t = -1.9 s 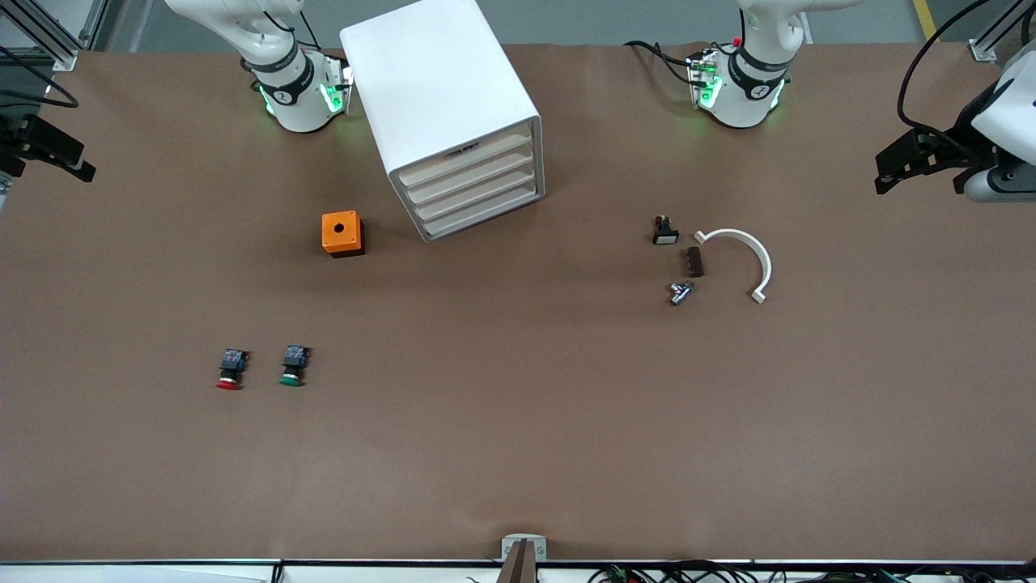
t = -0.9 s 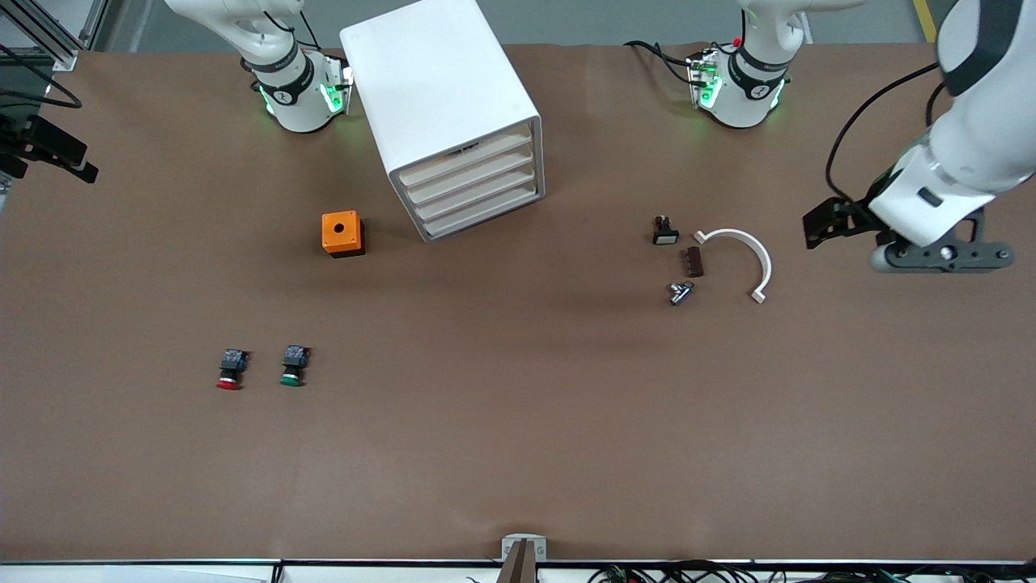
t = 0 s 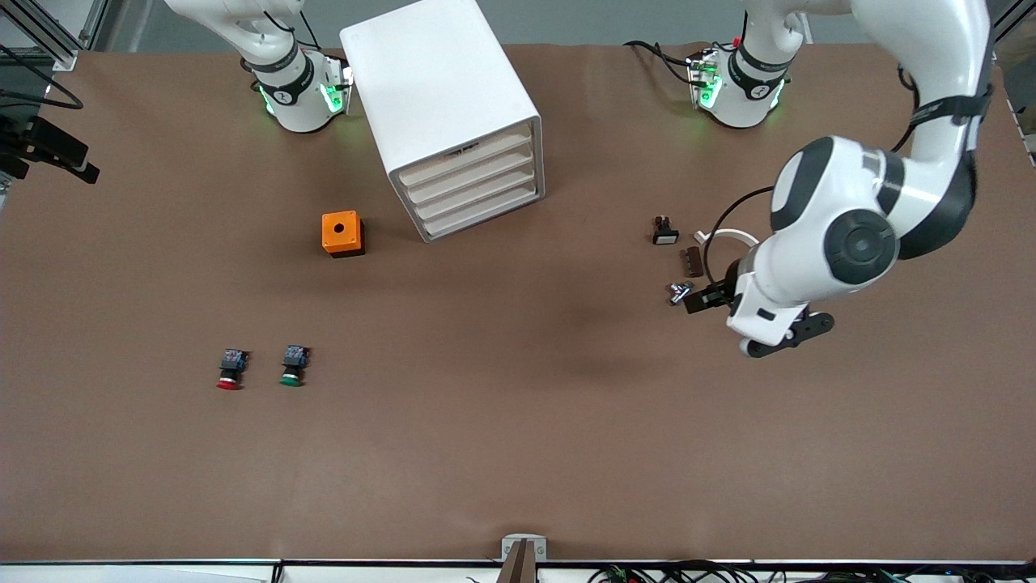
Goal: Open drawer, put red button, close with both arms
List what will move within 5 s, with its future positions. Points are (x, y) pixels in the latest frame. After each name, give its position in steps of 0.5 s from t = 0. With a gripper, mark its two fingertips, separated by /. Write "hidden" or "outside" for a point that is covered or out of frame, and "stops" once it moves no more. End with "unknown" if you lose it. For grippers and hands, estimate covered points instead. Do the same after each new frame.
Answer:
white cabinet drawer: (450, 128) (450, 128) (450, 128) (450, 128) (450, 128) (450, 128) (450, 128) (450, 128) (450, 128) (450, 128) (475, 184)
robot's left gripper: (695, 303)/(743, 285) (632, 307)/(669, 276) (577, 300)/(601, 261) (553, 293)/(565, 250) (529, 278)/(535, 234) (514, 263)/(511, 221) (490, 239)/(482, 204) (481, 204)/(475, 180) (472, 184)/(469, 171) (471, 181)/(469, 176) (493, 230)/(491, 225)
robot's right gripper: (28, 173)/(95, 177) (27, 174)/(93, 178) (23, 174)/(89, 179) (72, 234)/(132, 239) (106, 297)/(160, 302) (140, 343)/(187, 349) (163, 360)/(206, 368) (186, 368)/(227, 375) (201, 366)/(241, 372) (209, 360)/(249, 366) (220, 363)/(250, 366)

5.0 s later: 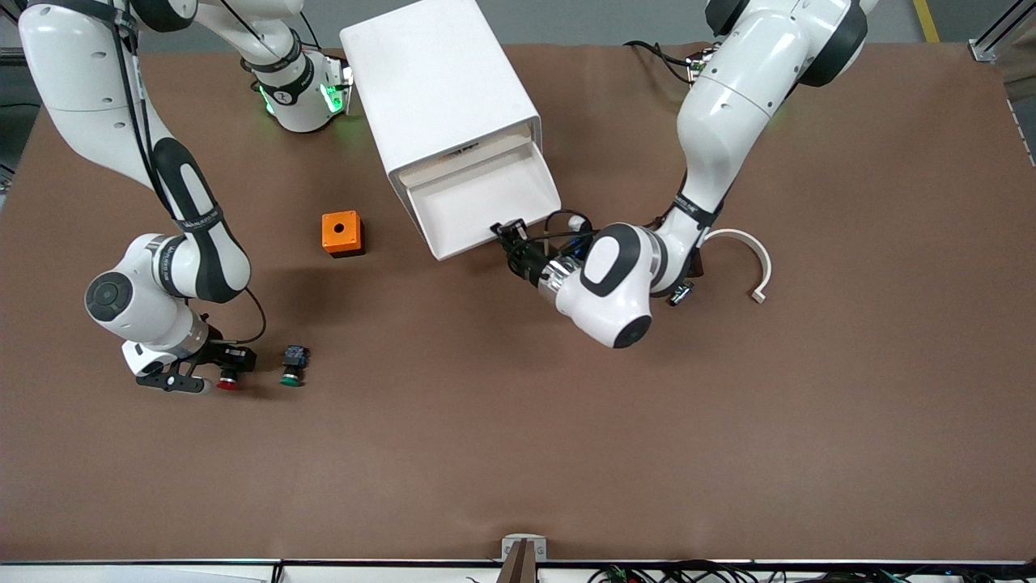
red push button: (231, 368) (255, 354) (279, 339) (313, 321) (416, 259) (475, 227) (500, 233) stops
white cabinet drawer: (476, 186) (479, 193) (483, 200) stops
robot's left gripper: (494, 232)/(492, 227) (506, 258)/(503, 244) (528, 293)/(521, 255) (592, 334)/(588, 291) (602, 334)/(613, 287) (602, 328)/(632, 291) (604, 328)/(636, 294) (607, 329)/(641, 295) (603, 323)/(638, 292) (604, 323)/(641, 294) (588, 323)/(631, 302)
robot's right gripper: (221, 363)/(250, 366) (226, 366)/(244, 368) (232, 358)/(249, 363) (318, 306)/(334, 317) (422, 246)/(436, 260) (478, 215)/(491, 229) (504, 222)/(515, 236) (506, 224)/(516, 239) (497, 218)/(511, 241) (474, 217)/(502, 254) (352, 257)/(397, 284)

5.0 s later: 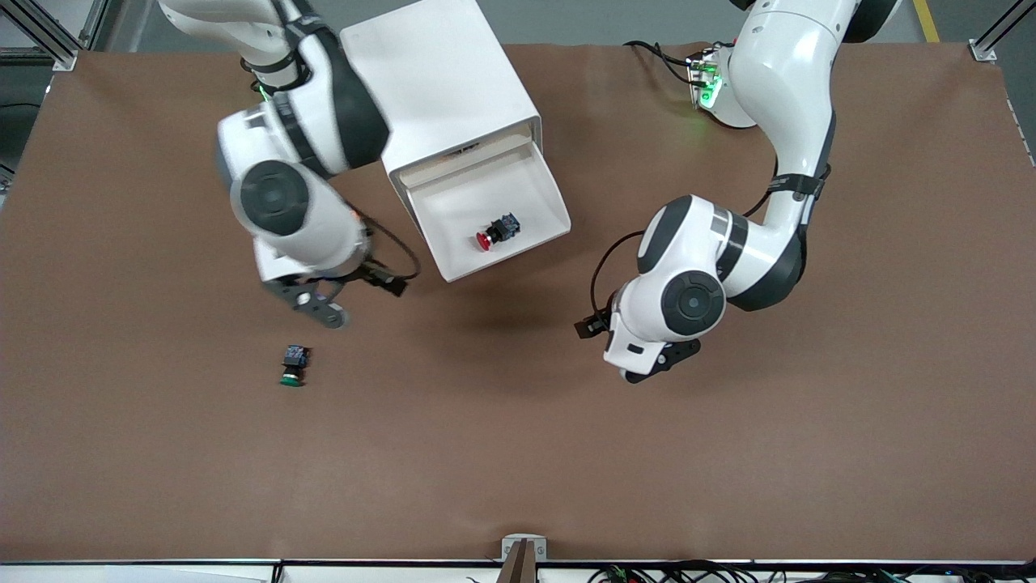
white cabinet drawer: (486, 206) (486, 206) (486, 206) (468, 170) (457, 143) (450, 128) stops
robot's left gripper: (587, 323)/(629, 302) (532, 287)/(578, 278) (504, 273)/(548, 267) (473, 235)/(516, 229) (459, 209)/(501, 203) (449, 201)/(490, 193) (461, 226)/(502, 215) (528, 302)/(571, 283) (638, 317)/(682, 285) (775, 272)/(828, 242) (860, 220)/(926, 200)
robot's right gripper: (345, 259)/(390, 285) (166, 276)/(222, 285) (83, 269)/(150, 270) (61, 267)/(126, 268) (60, 266)/(124, 268) (46, 250)/(112, 250) (22, 215)/(91, 215) (33, 195)/(99, 195) stops

